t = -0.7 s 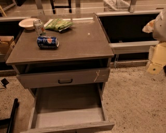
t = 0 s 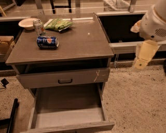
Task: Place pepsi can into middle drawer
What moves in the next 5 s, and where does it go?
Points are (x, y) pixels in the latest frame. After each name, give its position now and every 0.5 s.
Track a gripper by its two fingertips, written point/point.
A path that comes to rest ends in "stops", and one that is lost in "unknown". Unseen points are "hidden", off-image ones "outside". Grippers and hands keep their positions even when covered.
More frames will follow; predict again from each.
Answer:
blue pepsi can: (48, 42) (48, 42) (48, 42) (48, 42) (48, 42) (48, 42) (47, 43) (46, 44) (47, 43) (70, 57) (85, 70)
robot gripper: (135, 71)/(131, 30) (108, 64)/(105, 29) (81, 58)/(78, 28) (59, 54)/(56, 28) (49, 56)/(46, 30) (50, 55)/(47, 31) (50, 53)/(48, 35) (52, 51)/(51, 38) (56, 52)/(54, 37) (78, 66)/(75, 49) (94, 78)/(89, 63)

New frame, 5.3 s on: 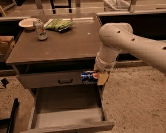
blue pepsi can: (91, 77) (87, 83) (83, 89) (82, 94) (86, 97) (86, 98) (84, 101) (82, 102) (82, 103) (83, 105) (84, 110)
robot gripper: (100, 85)/(95, 70) (95, 91)/(91, 77) (90, 96)/(87, 85) (88, 101)/(86, 90) (91, 104)/(89, 91) (91, 104)/(88, 92) (89, 107)/(86, 95) (87, 108)/(84, 97) (87, 109)/(84, 97) (88, 110)/(83, 97) (90, 114)/(82, 95)

